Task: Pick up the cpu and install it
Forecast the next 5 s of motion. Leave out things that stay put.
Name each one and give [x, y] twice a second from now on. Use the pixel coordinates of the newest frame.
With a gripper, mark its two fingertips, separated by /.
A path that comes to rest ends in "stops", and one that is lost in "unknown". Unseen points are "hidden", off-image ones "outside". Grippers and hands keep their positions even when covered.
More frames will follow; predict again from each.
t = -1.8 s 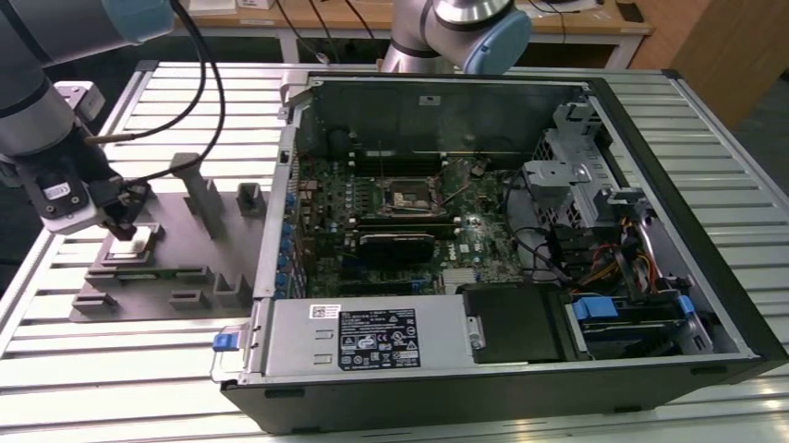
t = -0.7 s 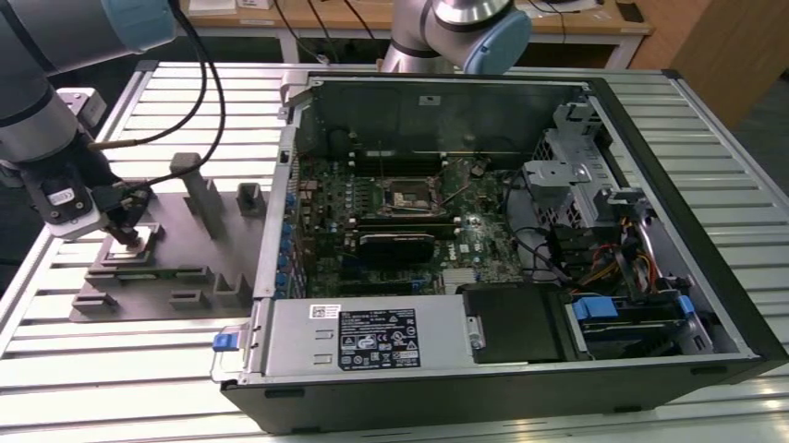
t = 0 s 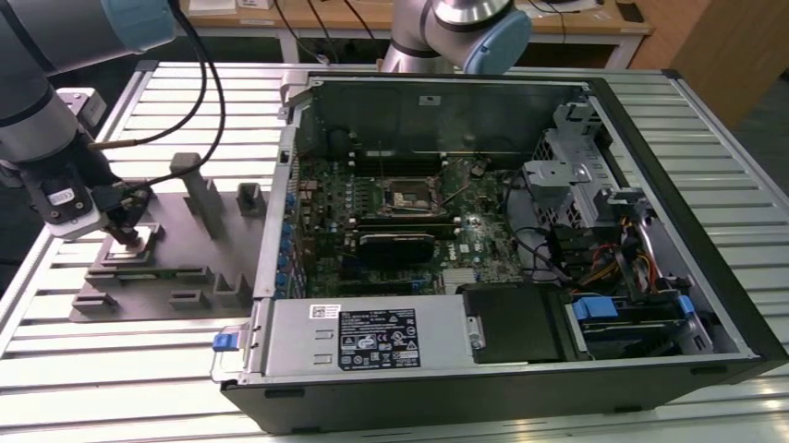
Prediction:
gripper: [132, 239]/[132, 239] [139, 238]/[124, 239] [145, 238]/[117, 238] [149, 237]/[111, 238] stops

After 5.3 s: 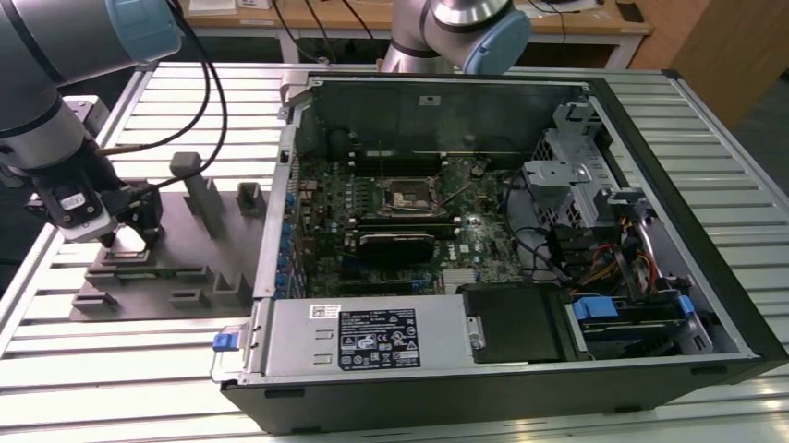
silver square CPU: [131, 244] [131, 244] [131, 244] [131, 244] [128, 239] [125, 234] [122, 229] [118, 225] [115, 220] [111, 216] [106, 209]
gripper: [154, 240]/[116, 241] [153, 240]/[117, 241] [152, 240]/[118, 242] [152, 240]/[118, 242] [150, 237]/[116, 238] [147, 233]/[112, 234] [144, 229]/[108, 230] [141, 224]/[105, 226] [138, 220]/[102, 222] [136, 217]/[99, 218] [133, 212]/[95, 214]

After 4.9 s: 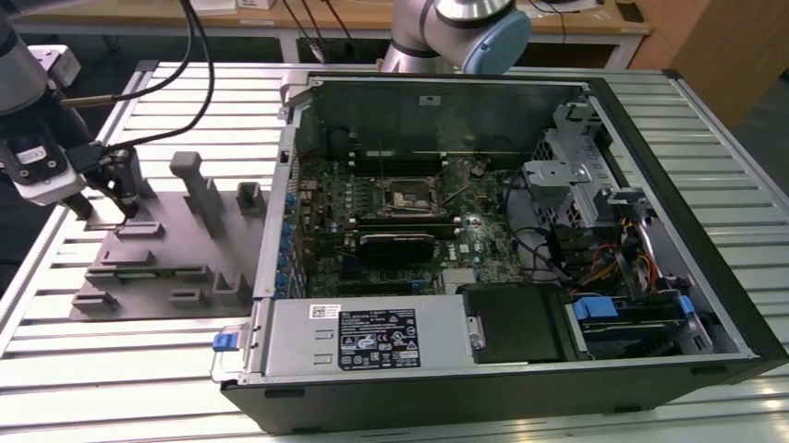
silver square CPU: [107, 210] [100, 203] [95, 196] [90, 190] [85, 184] [79, 179] [74, 174] [69, 167] [63, 161] [58, 154] [53, 148]
gripper: [133, 213]/[96, 215] [129, 207]/[91, 209] [122, 197]/[83, 199] [118, 191]/[79, 193] [114, 185]/[74, 187] [110, 179]/[69, 181] [106, 173]/[64, 175] [101, 167]/[59, 169] [97, 161]/[54, 163] [93, 155]/[49, 157] [88, 149]/[44, 151]

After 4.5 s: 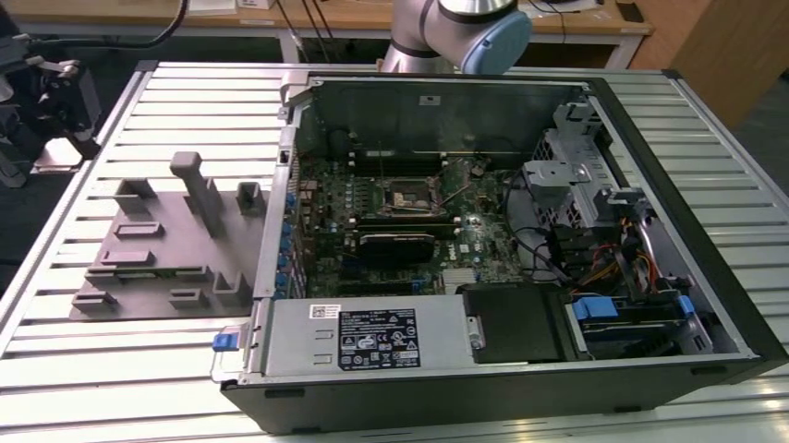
silver square CPU: [58, 154] [53, 148] [48, 142] [43, 136] [38, 130] [36, 128] [38, 127] [39, 126] [43, 126] [52, 126] [63, 126]
gripper: [93, 155]/[49, 157] [88, 149]/[44, 151] [84, 142]/[38, 144] [79, 137]/[34, 139] [76, 131]/[29, 133] [72, 126]/[24, 128] [71, 125]/[24, 127] [72, 125]/[25, 126] [78, 125]/[31, 127] [87, 125]/[40, 127] [97, 125]/[50, 127]

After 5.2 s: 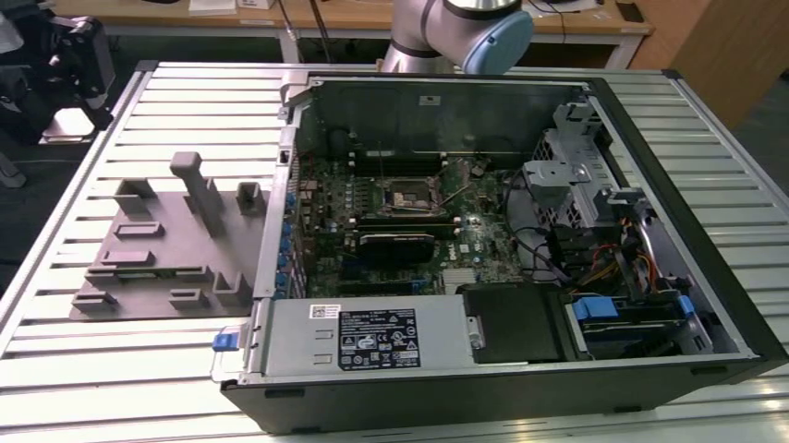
silver square CPU: [68, 126] [79, 126] [94, 125] [111, 124] [129, 124] [147, 124] [165, 123] [181, 123] [202, 123] [220, 123] [234, 123]
gripper: [102, 125]/[55, 127] [114, 125]/[67, 126] [128, 124]/[82, 126] [144, 124]/[98, 126] [162, 124]/[116, 126] [180, 124]/[134, 126] [197, 124]/[151, 126] [212, 124]/[166, 126] [228, 124]/[183, 126] [244, 124]/[199, 126] [261, 124]/[216, 126]

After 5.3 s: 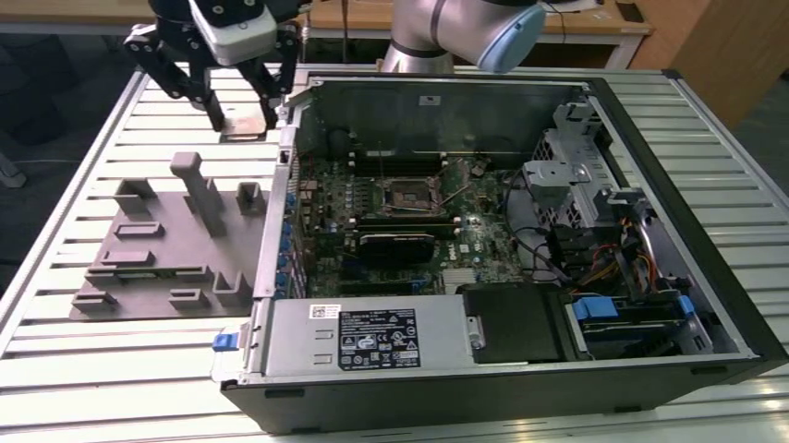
silver square CPU: [243, 123] [261, 123] [280, 123] [297, 123] [313, 123] [326, 123] [340, 123] [353, 123] [366, 123] [378, 123] [386, 123]
gripper: [271, 124]/[226, 126] [288, 124]/[244, 126] [306, 124]/[262, 126] [322, 124]/[278, 126] [335, 124]/[292, 126] [348, 124]/[305, 126] [360, 124]/[317, 126] [373, 124]/[330, 126] [387, 124]/[345, 126] [402, 124]/[359, 126] [412, 126]/[371, 127]

